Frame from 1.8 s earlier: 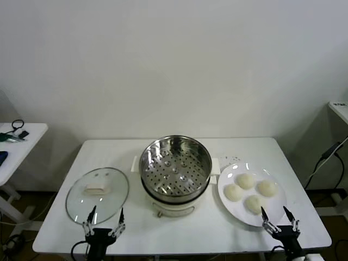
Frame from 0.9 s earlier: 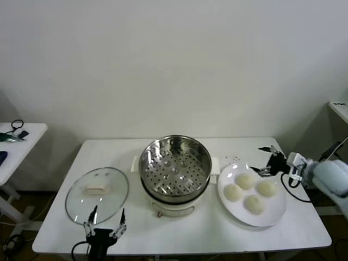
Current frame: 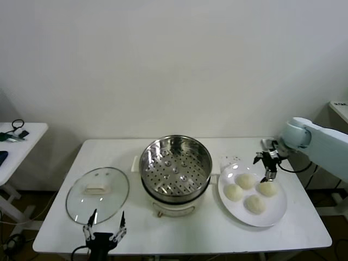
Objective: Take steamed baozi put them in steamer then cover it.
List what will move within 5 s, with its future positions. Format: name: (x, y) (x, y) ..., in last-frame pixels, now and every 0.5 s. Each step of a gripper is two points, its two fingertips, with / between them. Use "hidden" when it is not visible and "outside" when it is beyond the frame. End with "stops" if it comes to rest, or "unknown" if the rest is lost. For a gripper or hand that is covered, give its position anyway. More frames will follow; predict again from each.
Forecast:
white baozi: (246, 181) (246, 181) (246, 181) (245, 177) (218, 129) (186, 145) (180, 151) (176, 155) stops
robot's right gripper: (255, 174)/(260, 192) (249, 178)/(253, 195) (245, 181)/(247, 195) (241, 168)/(244, 180) (199, 130)/(211, 142) (177, 150)/(192, 155) (172, 158)/(185, 162) (167, 153)/(186, 159) (205, 127)/(220, 143) (234, 161)/(240, 180) (234, 181)/(238, 199)

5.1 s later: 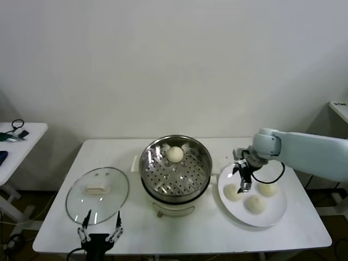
white baozi: (233, 192) (234, 187) (235, 183) (224, 158) (189, 147) (166, 158) (158, 169) stops
robot's right gripper: (234, 183)/(237, 201) (233, 188)/(236, 206) (234, 186)/(236, 200) (224, 146)/(228, 161) (177, 145)/(180, 161) (162, 160)/(164, 175) (157, 164)/(160, 182) (184, 145)/(190, 164) (240, 166)/(245, 186) (249, 190)/(255, 210) (253, 199)/(258, 219)

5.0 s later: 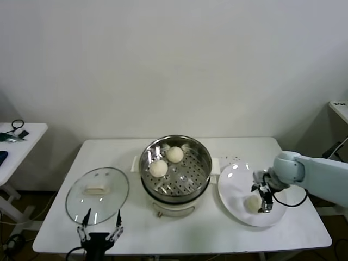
white baozi: (254, 204) (255, 203) (238, 173) (216, 136) (186, 166) (177, 183) stops
robot's right gripper: (253, 199)/(258, 219) (254, 201)/(258, 218) (250, 175)/(257, 191) (200, 140)/(216, 153) (174, 175)/(193, 178) (167, 189)/(185, 191) (167, 180)/(189, 185) (223, 146)/(238, 162) (261, 170)/(269, 189) (267, 184)/(273, 202) (266, 187)/(271, 204)

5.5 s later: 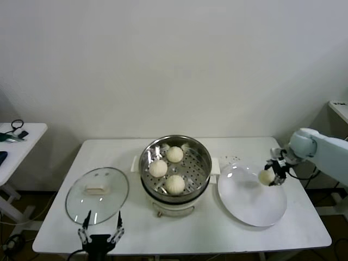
white baozi: (267, 177) (228, 149) (201, 155) (193, 164) (191, 168) stops
robot's left gripper: (94, 219)/(122, 219) (94, 218)/(121, 218) (90, 218)/(118, 218) (90, 218)/(118, 217) (89, 217)/(117, 217) (89, 214)/(117, 214) (91, 205)/(118, 208) (91, 200)/(118, 203) (75, 192)/(100, 199) (82, 196)/(94, 205) (88, 197)/(94, 206)
robot's right gripper: (263, 175)/(268, 189) (224, 143)/(230, 160) (196, 155)/(202, 172) (191, 164)/(197, 180) (189, 158)/(196, 177) (197, 122)/(193, 142) (235, 111)/(220, 125) (265, 147)/(246, 154) (277, 188)/(257, 192) (278, 204)/(257, 206) (280, 212)/(259, 213)

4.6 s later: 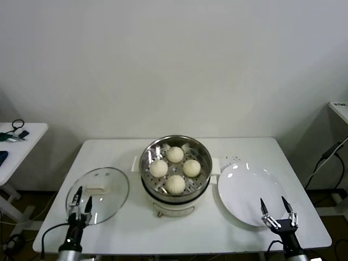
glass lid with white handle: (97, 196) (97, 196) (97, 196) (98, 195) (96, 191) (88, 183) (95, 174) (122, 162) (155, 161) (176, 164) (177, 165)
robot's left gripper: (84, 196)/(94, 206) (88, 196)/(94, 206) (90, 189)/(96, 199) (90, 186)/(95, 195) (94, 190)/(95, 194) (90, 187)/(91, 188) (76, 163)/(77, 164) (108, 150)/(108, 151) (149, 154)/(150, 155) (172, 154)/(172, 155) (174, 156)/(175, 158)
robot's right gripper: (278, 206)/(258, 208) (280, 213)/(259, 214) (280, 217)/(259, 218) (281, 217)/(260, 218) (282, 214)/(260, 215) (283, 213)/(262, 214) (284, 212)/(262, 212) (283, 208)/(262, 208) stops

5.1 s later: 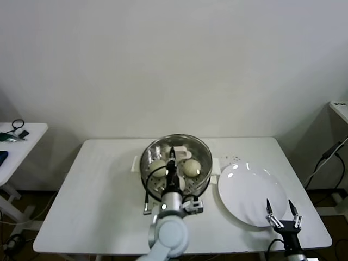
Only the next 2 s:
robot's left gripper: (174, 157)/(174, 158) (173, 158)/(174, 160) (174, 159)/(174, 162) (170, 156)/(174, 168) (120, 156)/(138, 170)

